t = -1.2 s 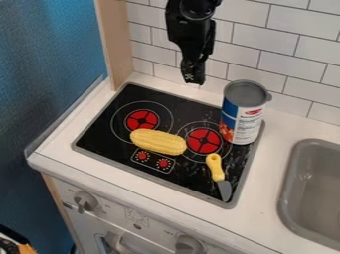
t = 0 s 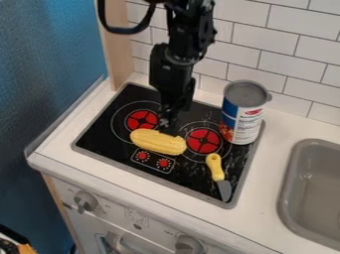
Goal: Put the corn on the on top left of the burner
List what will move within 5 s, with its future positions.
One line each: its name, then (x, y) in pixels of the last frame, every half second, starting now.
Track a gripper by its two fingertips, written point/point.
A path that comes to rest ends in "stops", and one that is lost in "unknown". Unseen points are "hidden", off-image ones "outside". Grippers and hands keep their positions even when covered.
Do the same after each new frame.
yellow toy corn: (158, 142) (157, 142) (155, 144) (155, 139) (153, 131) (147, 112) (140, 101) (133, 92) (129, 88) (131, 90) (133, 92)
black robot gripper: (166, 133)/(176, 122) (153, 152)/(161, 135) (154, 159)/(161, 140) (156, 154)/(160, 139) (153, 145)/(158, 131) (148, 127)/(153, 114) (141, 115)/(146, 103) (134, 104)/(139, 93) (131, 98)/(136, 87) (135, 100)/(140, 88) (138, 103)/(143, 89)

